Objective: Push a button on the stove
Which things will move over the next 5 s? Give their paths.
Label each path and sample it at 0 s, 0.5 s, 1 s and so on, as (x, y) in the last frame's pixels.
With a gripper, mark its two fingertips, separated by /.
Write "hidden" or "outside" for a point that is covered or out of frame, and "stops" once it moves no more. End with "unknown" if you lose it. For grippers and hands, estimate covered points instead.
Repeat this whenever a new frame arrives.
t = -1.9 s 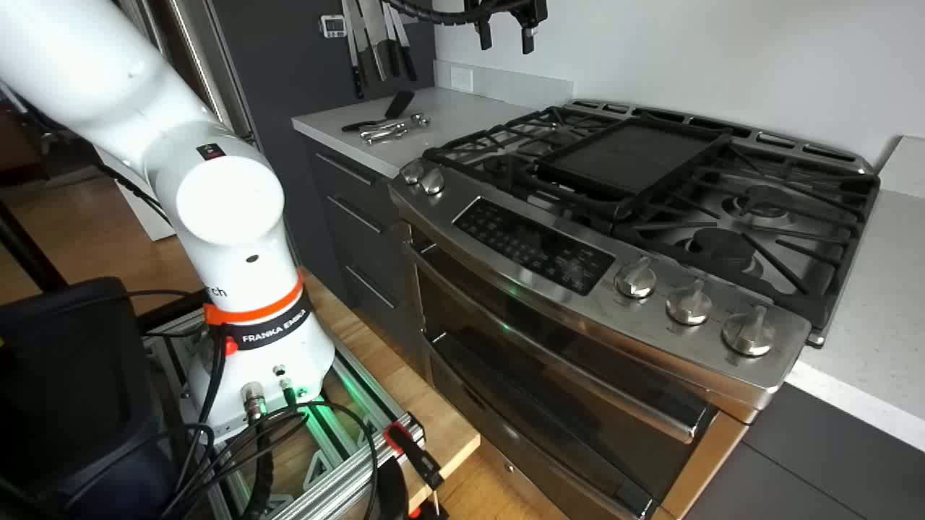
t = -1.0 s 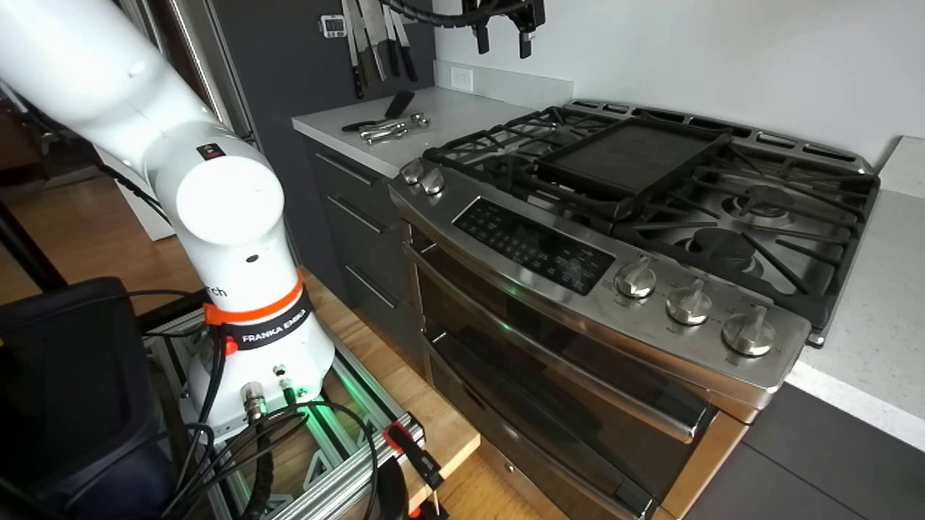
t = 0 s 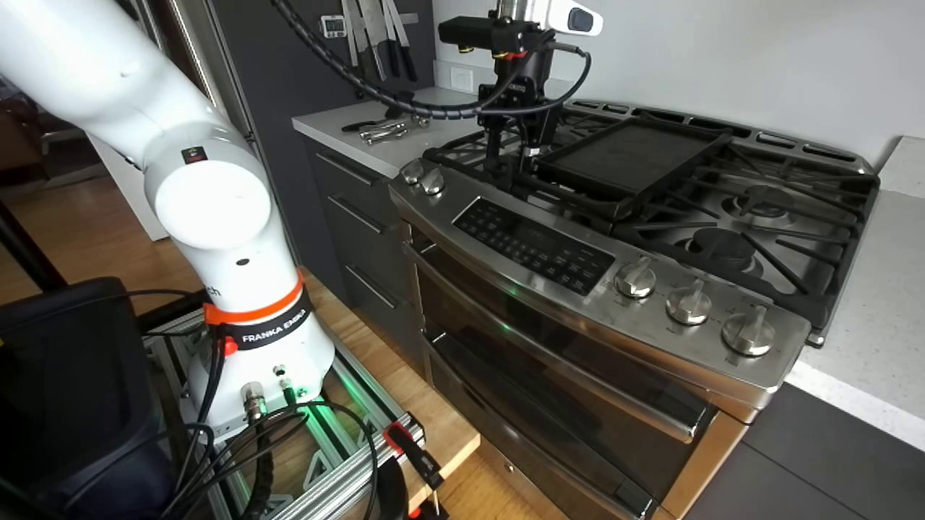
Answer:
gripper: (524, 170)/(493, 159) (528, 208)/(520, 204) (531, 237)/(530, 236) (531, 239)/(531, 239) (528, 255)/(528, 254) (530, 265)/(529, 264) stops

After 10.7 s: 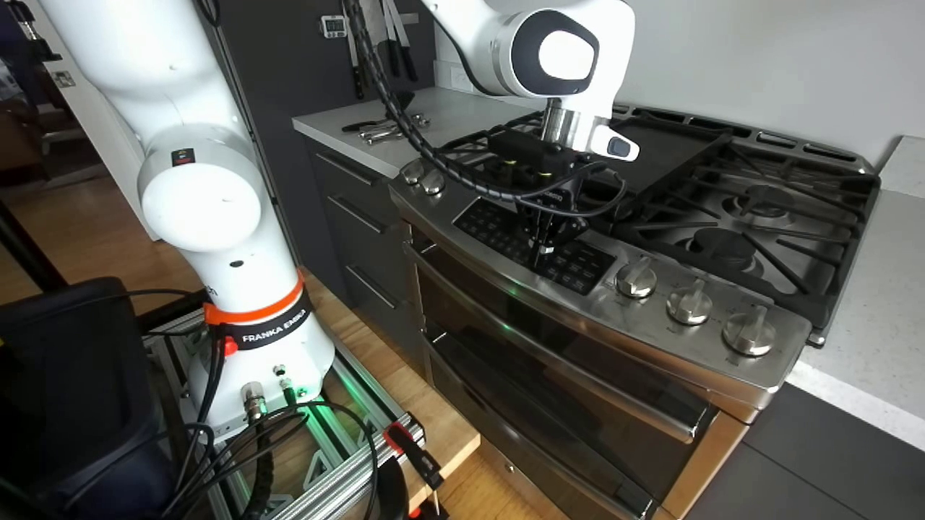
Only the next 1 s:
gripper: (536, 266)/(536, 266) (534, 236)/(533, 236) (542, 177)/(524, 175)

